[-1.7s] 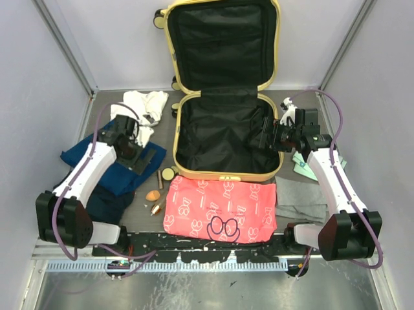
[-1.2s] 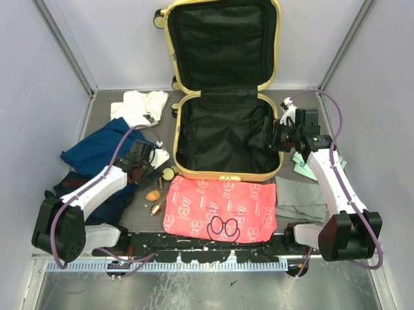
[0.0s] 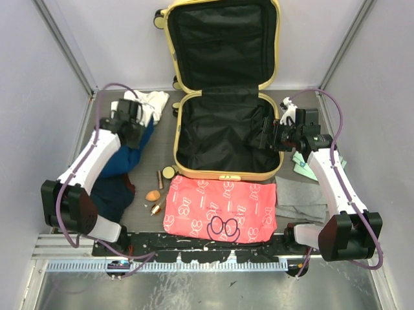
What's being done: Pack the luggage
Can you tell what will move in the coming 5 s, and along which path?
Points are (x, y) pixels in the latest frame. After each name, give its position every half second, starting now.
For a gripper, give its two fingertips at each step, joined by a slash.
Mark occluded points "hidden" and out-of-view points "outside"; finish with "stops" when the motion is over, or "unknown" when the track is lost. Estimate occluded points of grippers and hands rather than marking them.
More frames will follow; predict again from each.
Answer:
blue folded garment: (123, 152) (127, 133) (166, 120) (185, 127) (202, 133) (216, 139) (227, 144) stops
robot's left gripper: (133, 143)/(134, 143) (139, 118)/(140, 118) (170, 103)/(171, 103) (211, 116)/(212, 116) (234, 124)/(235, 124) (252, 139)/(254, 139) (241, 136)/(258, 135) (198, 114)/(217, 117) (203, 140)/(209, 141) (185, 132)/(204, 136) (161, 160)/(181, 161)
robot's right gripper: (252, 143)/(270, 145) (251, 141)/(269, 143) (250, 134)/(267, 138) (251, 128)/(265, 138) (259, 124)/(271, 137) (270, 129)/(283, 140) (269, 129)/(279, 135) (259, 141)/(270, 143) (259, 139)/(265, 139) (252, 134)/(270, 132) (265, 149)/(286, 152)

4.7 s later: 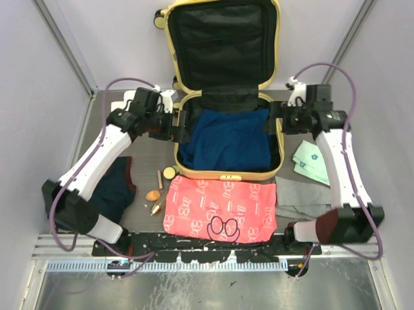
pink garment with glasses print: (220, 210) (220, 210) (220, 210) (220, 210) (220, 210) (219, 209) (219, 203) (219, 196) (224, 141) (227, 117) (228, 120)
small bottle with gold cap: (161, 205) (161, 205) (161, 205) (160, 203) hidden (158, 196) stops
robot's left gripper: (170, 137)/(190, 140) (156, 182)/(176, 180) (156, 208)/(176, 203) (163, 208)/(182, 202) (165, 208)/(184, 203) (182, 205)/(183, 205) (184, 200)/(184, 200) (180, 194)/(181, 194) (187, 134)/(187, 135) (194, 109)/(194, 110) (193, 115)/(195, 114)
robot's right gripper: (263, 130)/(284, 129) (260, 176)/(280, 182) (263, 197)/(281, 211) (258, 202)/(274, 216) (253, 204)/(268, 216) (256, 206)/(257, 206) (253, 198)/(253, 198) (256, 192)/(256, 192) (261, 136)/(261, 136) (261, 114)/(261, 114) (259, 118)/(262, 119)

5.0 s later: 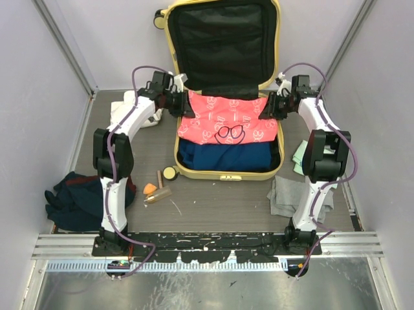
white folded garment: (138, 110) (138, 110) (138, 110) (138, 110) (138, 110) (138, 110) (138, 110) (138, 111) (139, 118) (140, 135) (140, 137)
robot's left gripper: (191, 115)/(195, 115) (165, 93)/(181, 102) (187, 109)/(193, 121) (188, 115)/(194, 127) (191, 113)/(199, 127) (163, 106)/(178, 118) (117, 135)/(135, 142) (127, 105)/(141, 114) (134, 122)/(142, 127) (127, 130)/(141, 134) (130, 128)/(140, 134)
robot's right gripper: (259, 118)/(264, 119) (277, 94)/(290, 90) (265, 111)/(271, 107) (259, 119)/(264, 116) (251, 119)/(263, 113) (252, 103)/(269, 93) (242, 115)/(258, 110) (240, 114)/(255, 111) stops

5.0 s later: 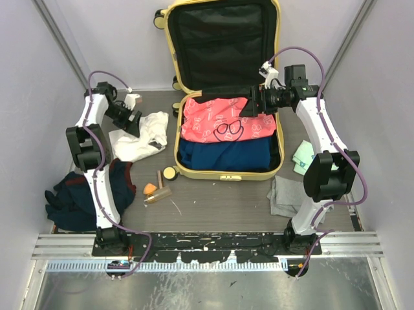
white folded garment: (140, 137) (140, 137) (139, 132) (145, 129) (144, 130) (144, 129) (139, 124) (144, 126) (153, 132) (181, 138) (200, 145)
robot's left gripper: (130, 129)/(140, 135) (134, 136)/(134, 136) (139, 114)/(139, 115) (143, 109)/(148, 115) (129, 112)/(141, 128) (147, 124)/(154, 143) (153, 122)/(158, 134) (150, 120)/(151, 121) (158, 117)/(159, 117) (195, 124)/(196, 124) (219, 131)/(220, 131)
robot's right gripper: (239, 116)/(253, 112) (240, 116)/(253, 113) (240, 116)/(252, 113) (240, 116)/(252, 113) (239, 117)/(252, 114) (240, 117)/(252, 115) (246, 117)/(259, 115) (248, 116)/(262, 115) (250, 119)/(264, 118) (255, 124)/(269, 124) (258, 127)/(271, 127)

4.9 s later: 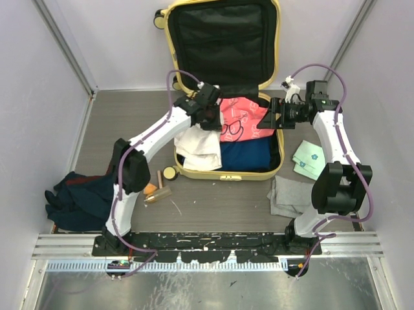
grey folded garment: (300, 200) (300, 200) (300, 200) (300, 200) (299, 200) (298, 201) (278, 181) (259, 165) (247, 156) stops
robot's left gripper: (218, 129)/(220, 129) (216, 130)/(233, 134) (205, 134)/(210, 141) (209, 151)/(215, 163) (204, 132)/(214, 146) (192, 125)/(205, 138) (186, 121)/(199, 135) (179, 119)/(193, 131) (173, 120)/(188, 131) stops
robot's right gripper: (258, 127)/(271, 127) (267, 123)/(281, 123) (295, 159)/(307, 152) (297, 187)/(305, 174) (293, 195)/(297, 182) (293, 196)/(294, 194) (281, 178)/(281, 173) (246, 154)/(245, 150) (242, 154)/(243, 151) (242, 147)/(244, 132) (289, 133)/(300, 119)

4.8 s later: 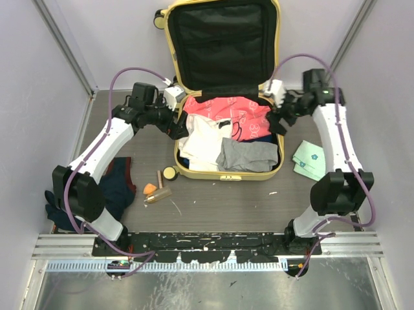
mint green printed cloth: (318, 163) (318, 163) (318, 163) (317, 164) (316, 165) (316, 165) (316, 162) (313, 141) (257, 103) (237, 111) (228, 121)
robot's left gripper: (174, 121)/(188, 133) (174, 121)/(189, 133) (175, 123)/(189, 134) (174, 121)/(188, 132) (172, 120)/(187, 132) (171, 122)/(186, 133) (169, 119)/(184, 131) (165, 118)/(181, 127) (157, 117)/(174, 124) (146, 107)/(164, 109) (151, 65)/(168, 66)
robot's right gripper: (269, 130)/(277, 112) (305, 160)/(320, 149) (303, 172)/(313, 160) (304, 168)/(310, 160) (299, 174)/(306, 163) (296, 182)/(304, 168) (303, 167)/(303, 167) (314, 130)/(314, 130) (257, 93)/(257, 92) (220, 108)/(221, 108) (214, 135)/(216, 122)

